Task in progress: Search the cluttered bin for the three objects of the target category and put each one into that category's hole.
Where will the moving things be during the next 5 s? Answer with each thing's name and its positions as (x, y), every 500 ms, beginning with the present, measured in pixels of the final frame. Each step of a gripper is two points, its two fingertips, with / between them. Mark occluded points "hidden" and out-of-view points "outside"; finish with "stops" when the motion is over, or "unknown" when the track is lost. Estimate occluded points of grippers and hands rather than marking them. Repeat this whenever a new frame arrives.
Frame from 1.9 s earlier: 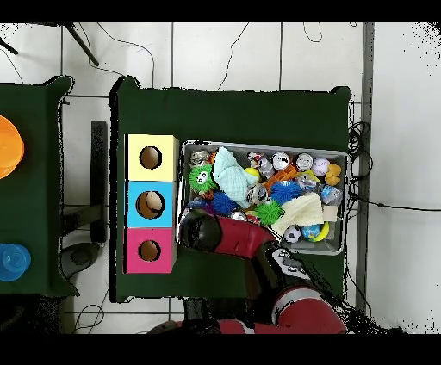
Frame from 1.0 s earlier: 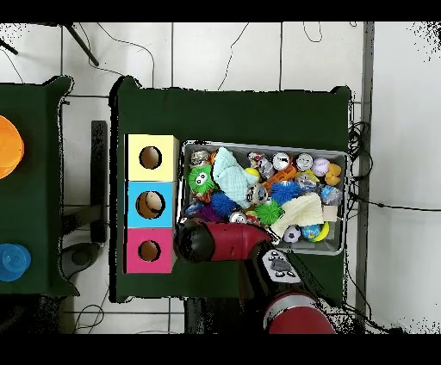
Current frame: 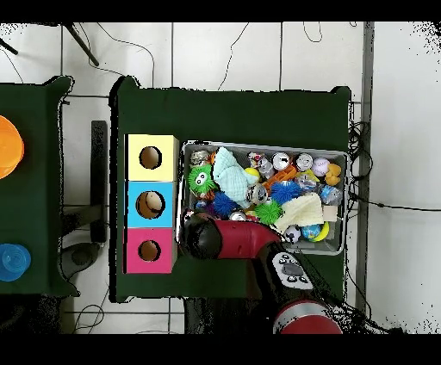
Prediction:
gripper: (196, 213)/(209, 215) (197, 208)/(210, 211) (193, 209)/(206, 212) (194, 210)/(206, 213) (194, 210)/(206, 212) (194, 210)/(207, 213) (195, 210)/(207, 213) (200, 213)/(200, 213) (201, 214)/(201, 214) (207, 215)/(207, 215) (208, 217)/(208, 217)

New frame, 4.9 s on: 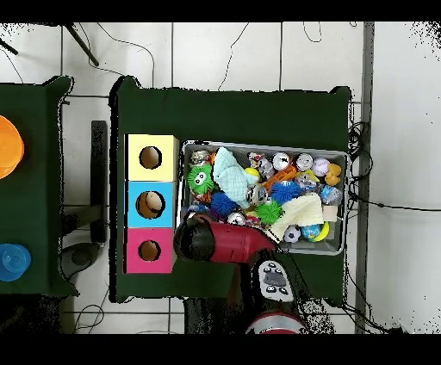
gripper: (209, 216)/(209, 216) (204, 223)/(207, 224) (199, 223)/(212, 225) (205, 203)/(217, 207) (209, 194)/(221, 199) (202, 203)/(214, 208) (206, 208)/(218, 213) (209, 206)/(221, 211) (211, 203)/(222, 209) (214, 203)/(224, 211) (220, 206)/(229, 214)

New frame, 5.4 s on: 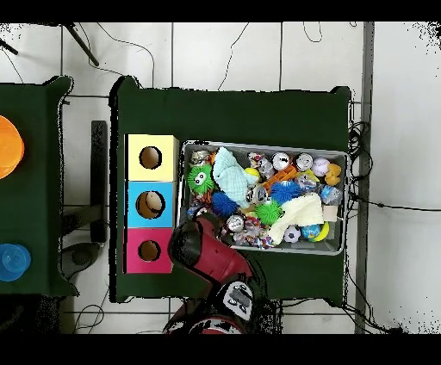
purple spiky ball: (216, 221) (215, 221) (214, 221) (214, 222) (211, 222) (210, 222) (212, 222) (213, 222) (211, 221) (208, 221) (207, 221)
crushed plastic bottle with blue label: (196, 209) (195, 210) hidden hidden hidden hidden hidden (190, 212) (190, 215) (189, 219) (188, 221)
gripper: (217, 208)/(226, 217) (208, 209)/(218, 217) (208, 207)/(218, 216) (208, 206)/(217, 215) (199, 207)/(209, 216) (198, 207)/(208, 216) (204, 206)/(213, 215) (212, 207)/(221, 216) (203, 213)/(213, 220) (192, 214)/(203, 221) (191, 216)/(202, 222)

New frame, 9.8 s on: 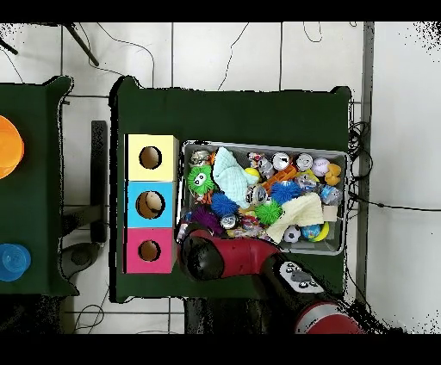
gripper: (185, 220)/(198, 223) (185, 220)/(198, 223) (185, 220)/(198, 223) (185, 220)/(198, 222) (186, 219)/(199, 221) (188, 216)/(201, 218) (190, 215)/(203, 217) (191, 215)/(203, 216) (191, 215)/(203, 216) (194, 204)/(206, 207) (200, 200)/(212, 203)

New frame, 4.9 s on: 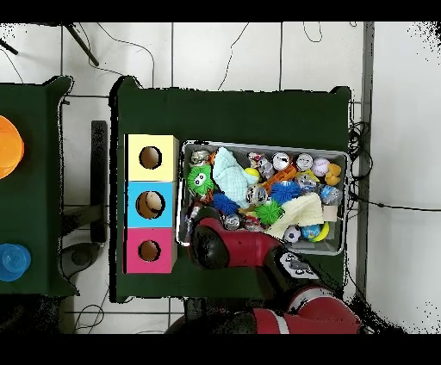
gripper: (200, 199)/(212, 202) (199, 204)/(211, 207) (198, 206)/(210, 210) (198, 206)/(210, 210) (196, 207)/(208, 211) (194, 214)/(206, 217) (194, 217)/(206, 220) (194, 217)/(206, 220) (195, 218)/(207, 221) (197, 221)/(209, 222) (196, 222)/(208, 222)

